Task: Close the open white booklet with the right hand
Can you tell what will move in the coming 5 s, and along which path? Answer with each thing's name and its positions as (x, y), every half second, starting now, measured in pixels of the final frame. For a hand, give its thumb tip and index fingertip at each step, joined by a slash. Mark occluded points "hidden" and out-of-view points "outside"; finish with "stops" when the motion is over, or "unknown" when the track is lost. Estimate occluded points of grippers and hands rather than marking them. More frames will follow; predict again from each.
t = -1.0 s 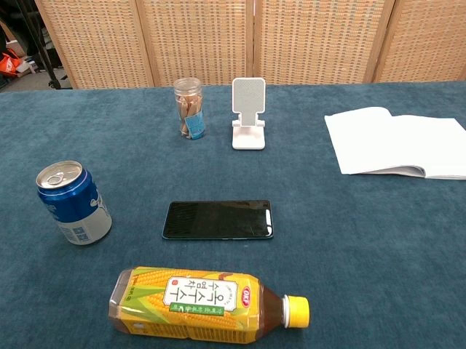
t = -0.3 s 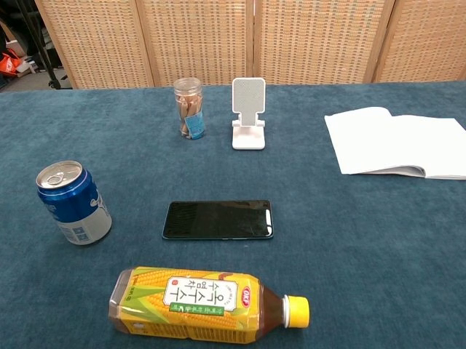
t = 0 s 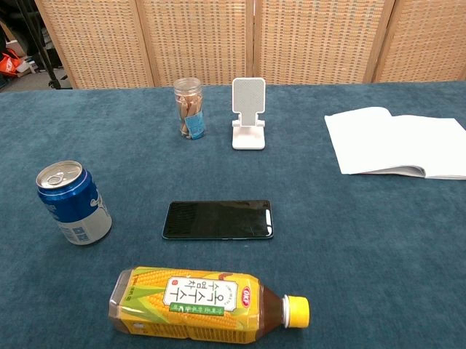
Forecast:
right robot hand: outside outside (445, 161)/(416, 87) (405, 173)/(385, 107) (386, 179)/(371, 117) (381, 180)/(367, 120) (377, 177)/(366, 119) (376, 176)/(366, 119) (377, 175)/(368, 118) (379, 175)/(371, 121) (379, 176)/(373, 124)

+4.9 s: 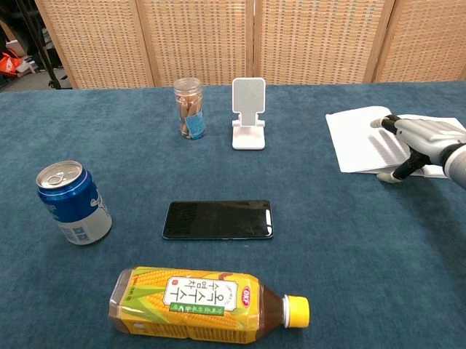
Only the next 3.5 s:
white booklet with yellow spine: (405, 142) (406, 142) (412, 131) (419, 129) (425, 125) (432, 118) (437, 133) (438, 137)
right robot hand: (379, 176)/(371, 124) (382, 174)/(377, 124) (402, 151)/(389, 118) (413, 140)/(409, 94) (423, 125)/(428, 71) (439, 110)/(450, 53) outside outside

